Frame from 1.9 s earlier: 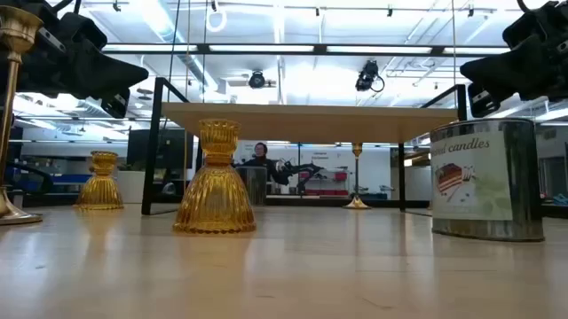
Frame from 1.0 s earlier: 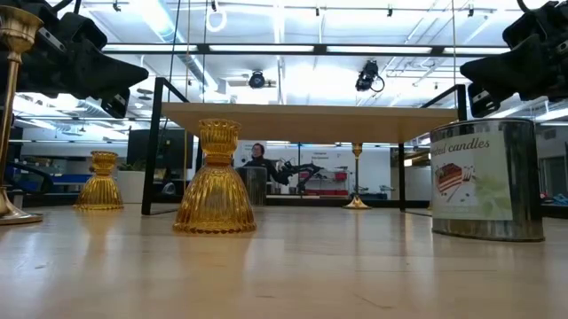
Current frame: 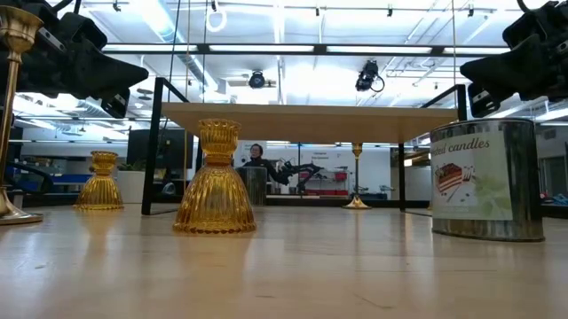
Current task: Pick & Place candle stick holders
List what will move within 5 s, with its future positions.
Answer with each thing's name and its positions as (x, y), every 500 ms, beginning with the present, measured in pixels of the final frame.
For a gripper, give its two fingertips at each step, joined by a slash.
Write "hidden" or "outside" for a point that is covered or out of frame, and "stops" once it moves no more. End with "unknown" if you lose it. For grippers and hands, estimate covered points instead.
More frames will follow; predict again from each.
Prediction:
robot's right gripper: (465, 68)/(463, 70) (465, 68)/(463, 70) (465, 68)/(463, 70) (465, 68)/(463, 70) (465, 68)/(463, 70) (465, 68)/(463, 70) (465, 54)/(463, 57) (481, 3)/(478, 6) outside outside outside

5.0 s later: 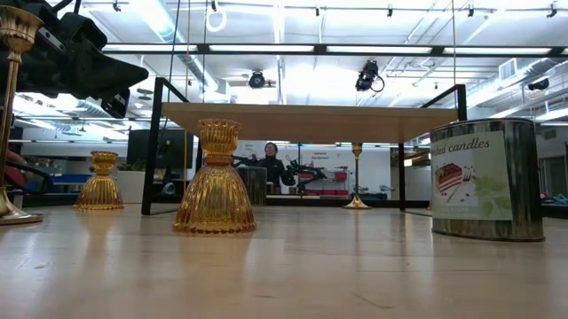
robot's right gripper: outside outside outside outside outside outside outside outside outside outside outside/(419, 15)

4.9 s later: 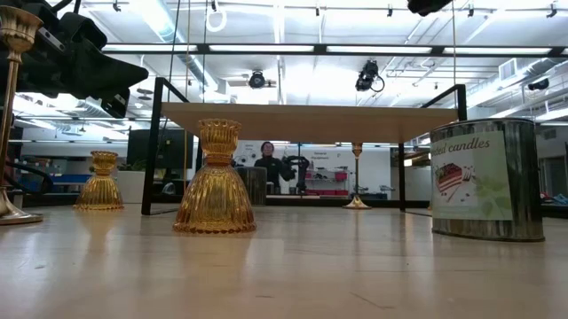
robot's right gripper: outside/(415, 12) outside/(430, 10) outside/(444, 42) (548, 36)/(451, 76) outside/(469, 113) outside/(494, 107) outside/(490, 127) outside/(503, 128) (562, 136)/(501, 136) (541, 137)/(500, 136) (531, 137)/(507, 137)

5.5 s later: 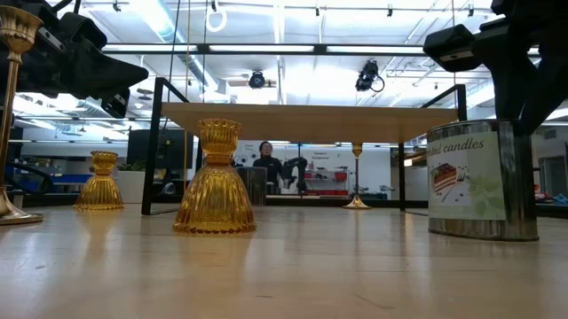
metal scented candle tin with label: (482, 179) (481, 179) (480, 178) (494, 178) (512, 178) (530, 177) stops
robot's right gripper: (523, 137)/(508, 137) (521, 137)/(510, 137) (528, 137)/(527, 137) (528, 125)/(528, 125) (516, 101)/(516, 101) (507, 69)/(507, 69) (514, 60)/(504, 62) (549, 40)/(478, 64) (537, 33)/(466, 66) (534, 23)/(464, 74) (557, 63)/(483, 103)

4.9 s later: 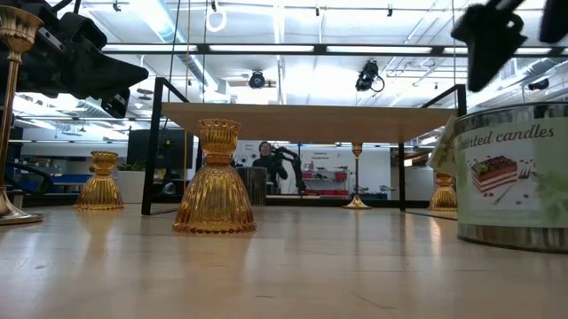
metal scented candle tin with label: (530, 177) (530, 177) (531, 177) (532, 177) (533, 177) (534, 177) (529, 171) (496, 142) (464, 113) (429, 80) (389, 42)
robot's right gripper: (545, 49)/(476, 93) outside/(491, 124) outside/(488, 119) outside/(492, 137) outside/(476, 147) (562, 137)/(468, 158) (557, 137)/(470, 158) (558, 137)/(470, 156) (501, 78)/(432, 110) (438, 41)/(401, 77) outside/(373, 35)

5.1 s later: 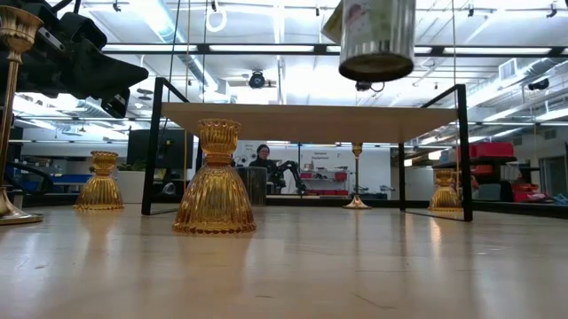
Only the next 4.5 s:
metal scented candle tin with label: (378, 32) (355, 50) (337, 70) (324, 85) (316, 88) (310, 87) (305, 86) (309, 89) (314, 92) (319, 96)
robot's right gripper: outside/(367, 31) (348, 19)/(349, 44) (332, 51)/(339, 67) (314, 68)/(325, 81) (304, 69)/(316, 81) (298, 65)/(312, 78) (295, 68)/(310, 80) (297, 77)/(312, 88) (304, 79)/(319, 90) (305, 82)/(323, 94)

